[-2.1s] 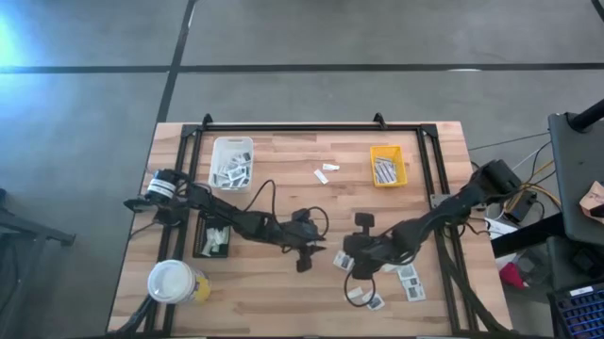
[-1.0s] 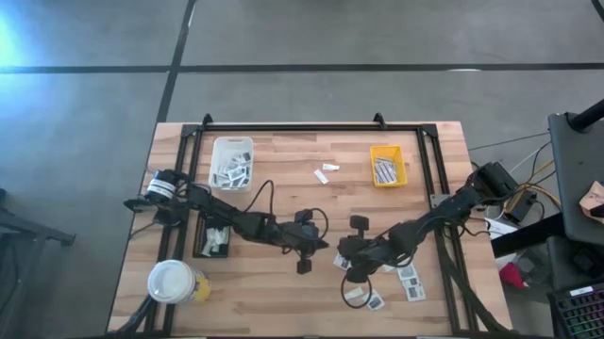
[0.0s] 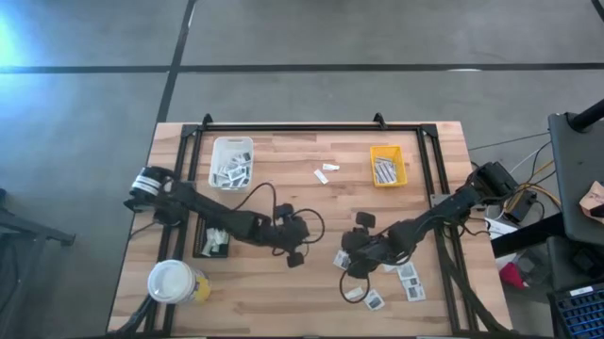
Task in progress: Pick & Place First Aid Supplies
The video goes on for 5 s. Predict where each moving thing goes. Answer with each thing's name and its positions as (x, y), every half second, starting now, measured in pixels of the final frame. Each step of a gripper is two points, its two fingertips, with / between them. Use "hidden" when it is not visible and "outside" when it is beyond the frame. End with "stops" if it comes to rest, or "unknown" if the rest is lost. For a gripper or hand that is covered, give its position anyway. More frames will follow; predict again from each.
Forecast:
robot's left gripper: (310, 235)/(310, 235) (283, 232)/(283, 232) (258, 233)/(258, 233) (234, 232)/(234, 232) (217, 231)/(217, 231) (213, 233)/(213, 233) (209, 230)/(215, 234) (241, 230)/(245, 236) (285, 238)/(288, 246) (310, 247)/(312, 253) (328, 255)/(328, 255)
robot's right gripper: (344, 246)/(345, 239) (345, 247)/(346, 241) (345, 246)/(346, 242) (345, 246)/(346, 242) (345, 246)/(346, 243) (345, 246)/(346, 242) (346, 246)/(346, 243) (351, 255)/(351, 254) (358, 264)/(358, 262) (356, 264)/(356, 263) (350, 259)/(350, 258)

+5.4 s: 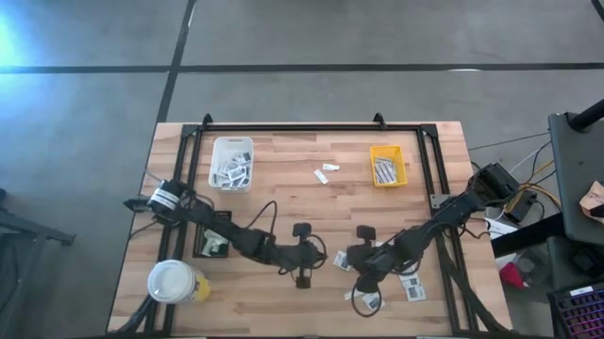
square white and grey wipe packet: (343, 261) (343, 261) (343, 261) (339, 259) (324, 254) stops
robot's left gripper: (328, 257)/(328, 257) (321, 259)/(321, 259) (320, 259)/(320, 259) (318, 259)/(318, 259) (320, 253)/(320, 253) (319, 254)/(319, 254) stops
robot's right gripper: (348, 260)/(348, 259) (348, 259)/(348, 258) (347, 261)/(347, 260) (341, 262)/(341, 261) (328, 259)/(328, 258) (326, 260)/(326, 259) (339, 265)/(339, 264) (342, 270)/(341, 266) (343, 266)/(339, 260) (335, 258)/(331, 254) (331, 257)/(327, 254)

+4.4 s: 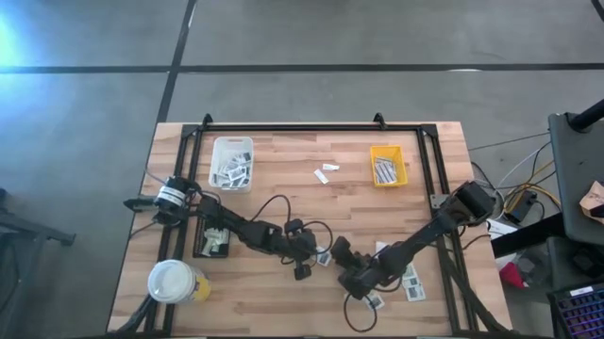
square white and grey wipe packet: (323, 256) (323, 256) (325, 258) (324, 256) (326, 250) (335, 246) (334, 253) (329, 254) (326, 254) (323, 247) (323, 244)
robot's left gripper: (313, 254)/(313, 254) (314, 253)/(314, 253) (318, 257)/(318, 257) (319, 257)/(319, 257) (315, 248)/(315, 248) (316, 250)/(316, 250) (320, 253)/(320, 254) (322, 251)/(321, 259) (322, 255)/(322, 255) (316, 245)/(316, 245) (321, 241)/(321, 241)
robot's right gripper: (336, 259)/(332, 254) (331, 258)/(328, 255) (329, 255)/(327, 253) (327, 254)/(327, 253) (331, 251)/(331, 251) (341, 244)/(341, 244) (342, 251)/(342, 251) (331, 256)/(331, 256) (330, 256)/(330, 256) (335, 256)/(335, 250) (327, 254)/(327, 251)

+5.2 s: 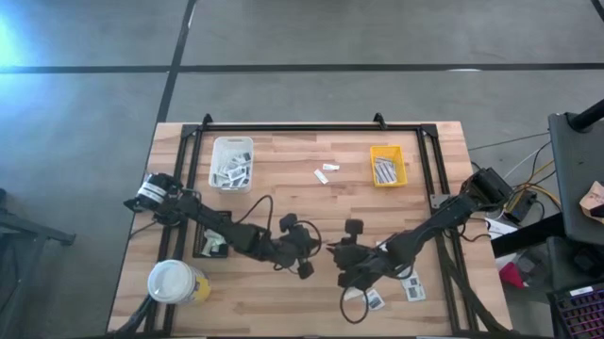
square white and grey wipe packet: (324, 244) (324, 242) (308, 223) (288, 200) (262, 178) (243, 173) (240, 175) hidden (242, 176) stops
robot's left gripper: (321, 242)/(321, 242) (321, 244)/(321, 244) (315, 243)/(315, 243) (284, 208)/(284, 208) (255, 182)/(255, 182) (235, 174)/(235, 174) (232, 173)/(235, 174) (249, 171)/(253, 173) (281, 197)/(284, 201) (296, 228)/(297, 233) (291, 246)/(292, 251)
robot's right gripper: (327, 247)/(328, 244) (331, 237)/(331, 237) (333, 235)/(333, 235) (336, 241)/(336, 241) (337, 243)/(337, 243) (337, 242)/(337, 242) (337, 242)/(337, 242) (349, 240)/(349, 240) (362, 255)/(362, 254) (363, 280)/(363, 280) (362, 294)/(362, 294)

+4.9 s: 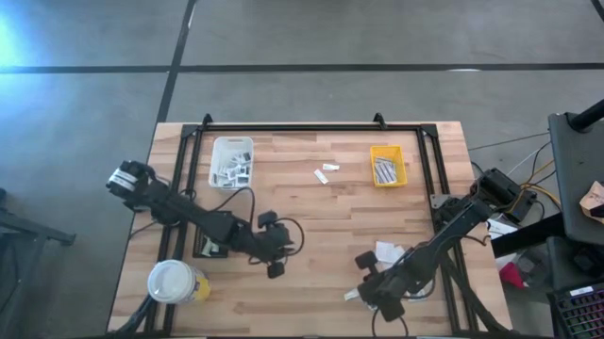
small pale green sachet: (354, 294) (354, 294) (354, 294) (354, 294) (354, 294) (353, 293) (351, 290) (351, 288) (350, 282) (343, 279) (334, 279)
robot's left gripper: (294, 244)/(295, 249) (282, 251)/(283, 256) (280, 250)/(281, 255) (281, 247)/(282, 252) (281, 247)/(282, 252) (281, 246)/(283, 251) (282, 245)/(283, 250) (281, 245)/(283, 250) (282, 245)/(283, 250) (296, 250)/(296, 256) (310, 259)/(309, 265)
robot's right gripper: (362, 291)/(362, 291) (360, 297)/(360, 297) (362, 293)/(361, 291) (353, 300)/(351, 295) (354, 303)/(351, 298) (353, 296)/(351, 292) (349, 288)/(349, 288) (350, 287)/(350, 287) (352, 286)/(352, 286) (342, 281)/(342, 281) (331, 282)/(331, 282)

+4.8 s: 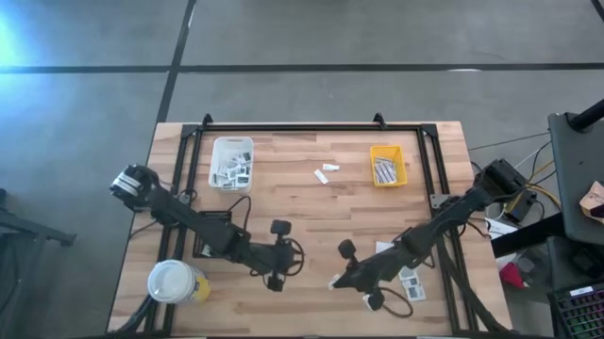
small pale green sachet: (335, 282) (332, 276) (329, 271) (326, 270) (324, 269) (319, 259) hidden hidden hidden hidden hidden
robot's left gripper: (304, 254)/(304, 260) (320, 263)/(319, 269) (325, 267)/(324, 273) (326, 269)/(325, 275) (325, 270)/(325, 271) (322, 263)/(322, 263) (292, 245)/(292, 245) (252, 228)/(252, 228) (226, 228)/(226, 228) (219, 232)/(219, 232) (217, 233)/(218, 234)
robot's right gripper: (334, 286)/(334, 286) (330, 277)/(330, 277) (329, 274)/(329, 274) (325, 268)/(325, 268) (325, 268)/(325, 268) (325, 267)/(325, 266) (327, 265)/(326, 258) stops

